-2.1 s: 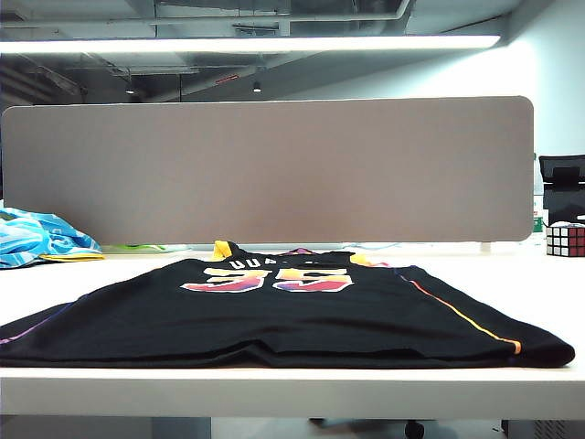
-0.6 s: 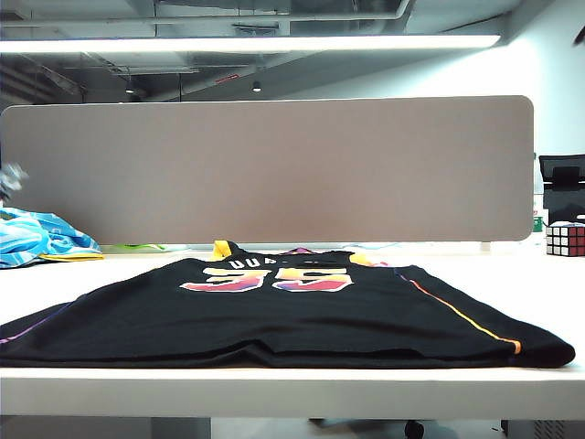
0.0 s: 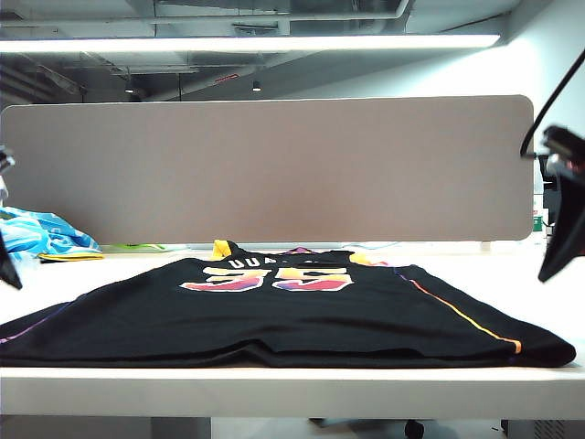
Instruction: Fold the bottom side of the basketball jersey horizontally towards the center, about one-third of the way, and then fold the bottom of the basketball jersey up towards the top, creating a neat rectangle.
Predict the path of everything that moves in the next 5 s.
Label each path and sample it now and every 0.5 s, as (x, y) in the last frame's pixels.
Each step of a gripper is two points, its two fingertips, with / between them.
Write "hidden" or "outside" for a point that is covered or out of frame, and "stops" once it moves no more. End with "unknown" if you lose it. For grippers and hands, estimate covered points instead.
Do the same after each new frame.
black basketball jersey: (282, 313) (282, 313) (282, 313) (282, 313) (281, 317) (277, 339) (290, 319) (297, 296) (294, 300) (292, 305) (292, 305)
robot's left gripper: outside/(19, 290) outside outside/(3, 328) outside/(13, 333) (11, 372)/(37, 354) outside outside (37, 169)/(43, 167) (112, 222)/(117, 219) (65, 260)/(109, 241) (7, 314)/(68, 291)
robot's right gripper: (543, 280)/outside (547, 318)/outside (526, 316)/(579, 355) (480, 313)/(534, 354) (474, 328)/(509, 355) (527, 314)/(529, 315) outside (504, 143)/(505, 144) (434, 210)/(438, 212) (477, 201)/(520, 219) (505, 266)/(570, 294)

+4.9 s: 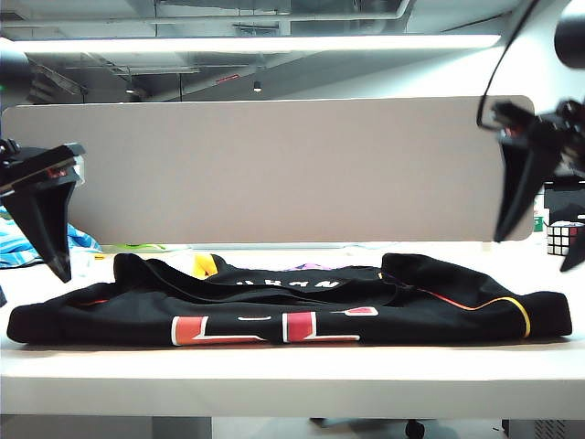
black basketball jersey: (292, 305) (292, 305) (292, 307) (301, 268) (307, 244) (303, 261) (298, 280) stops
robot's left gripper: (9, 305)/(69, 282) (7, 342)/(68, 319) (48, 348)/(70, 337) (18, 314)/(24, 310) (100, 177)/(104, 174) (142, 195)/(179, 173) (137, 132)/(152, 121) (33, 14)/(36, 11) outside outside outside
robot's right gripper: (493, 236)/(557, 264) (500, 296)/(566, 327) (500, 314)/(533, 332) (537, 240)/(540, 241) (506, 152)/(508, 153) (430, 172)/(463, 186) (448, 82)/(464, 92) (550, 14)/(555, 18) outside outside outside

